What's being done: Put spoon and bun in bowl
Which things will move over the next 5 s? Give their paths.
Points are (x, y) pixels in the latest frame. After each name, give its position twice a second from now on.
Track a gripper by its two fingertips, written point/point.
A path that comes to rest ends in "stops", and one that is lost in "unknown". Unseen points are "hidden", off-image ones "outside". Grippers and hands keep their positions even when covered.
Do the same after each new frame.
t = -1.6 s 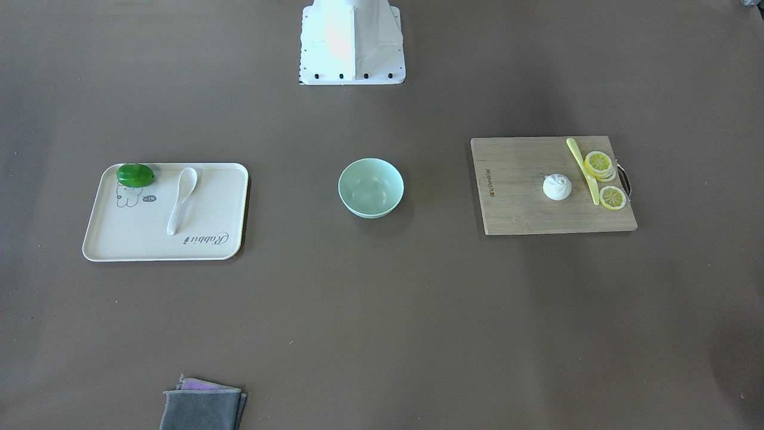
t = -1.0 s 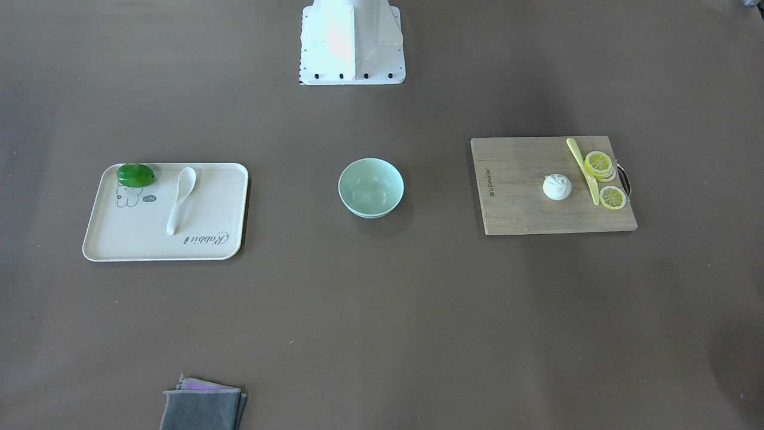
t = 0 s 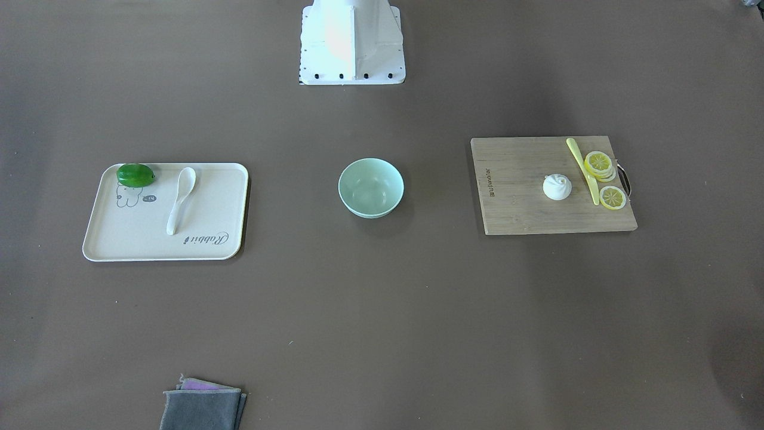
robot's left gripper: outside outside outside outside outside outside outside/(734, 167) (741, 195)/(697, 184) (710, 207)/(667, 195) stops
robot's right gripper: outside outside outside outside outside outside (46, 193)/outside (138, 204)/(90, 208) (174, 215)/(131, 216) (195, 207)/(154, 206) (196, 207)/(161, 206)

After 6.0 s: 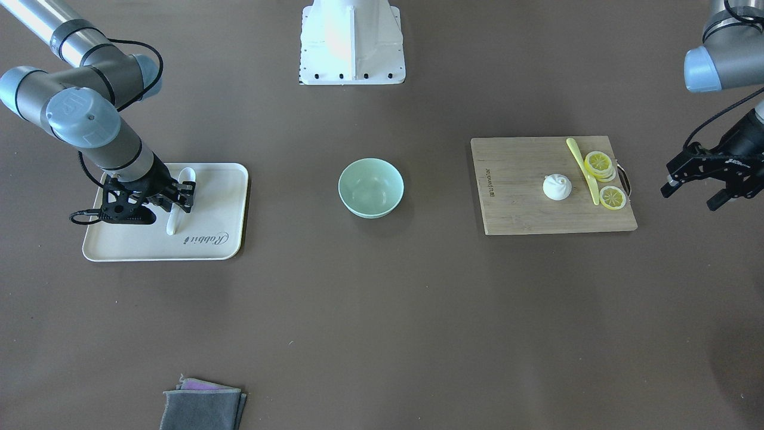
white spoon: (181, 198) (188, 198) (221, 192) (250, 188) (277, 186) (304, 184) (324, 180) (342, 176) (351, 184) (359, 193) (366, 202)
white bun: (557, 186) (557, 186) (557, 186) (557, 186) (557, 186) (557, 186) (556, 183) (554, 179) (544, 185) (534, 192) (517, 197)
robot's left gripper: (708, 207)/(664, 195) (707, 209)/(664, 196) (685, 211)/(643, 198) (619, 203)/(581, 187) (588, 204)/(551, 190) (584, 197)/(548, 183) (562, 189)/(546, 182) (559, 178)/(551, 175) (543, 190)/(538, 188) (536, 195)/(531, 193) (526, 198)/(521, 196)
robot's right gripper: (194, 209)/(168, 208) (188, 210)/(181, 209) (223, 203)/(215, 203) (259, 197)/(252, 197) (287, 191)/(280, 192) (311, 194)/(303, 195) (320, 196)/(312, 197) (345, 187)/(337, 188) (371, 186)/(364, 187) (371, 200)/(363, 200) (380, 201)/(356, 203)

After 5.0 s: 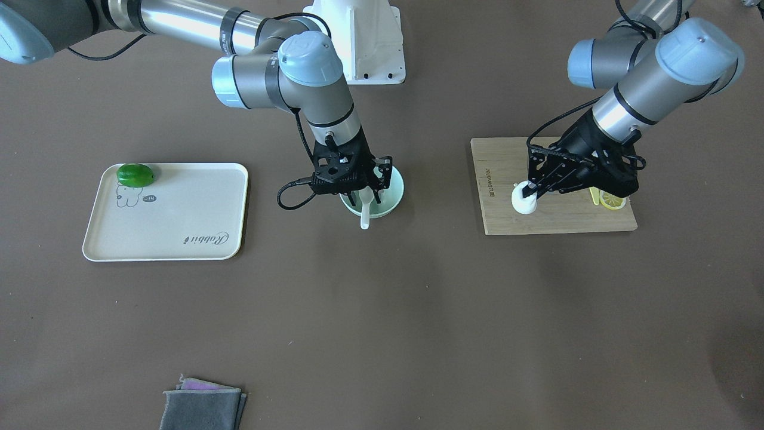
white bun: (524, 198) (440, 184) (408, 184) (384, 187) (375, 184) (368, 181) stops
robot's left gripper: (528, 198)/(524, 196) (449, 184)/(444, 182) (386, 182)/(381, 181) (382, 188)/(368, 185) (400, 187)/(359, 178) (417, 192)/(376, 184) (544, 199)/(494, 192) (753, 206)/(691, 206) outside outside outside
robot's right gripper: (378, 202)/(358, 204) (348, 195)/(301, 201) (245, 209)/(196, 219) (202, 206)/(153, 217) (192, 208)/(143, 221) (152, 219)/(100, 233) (62, 223)/(4, 235) outside outside outside outside

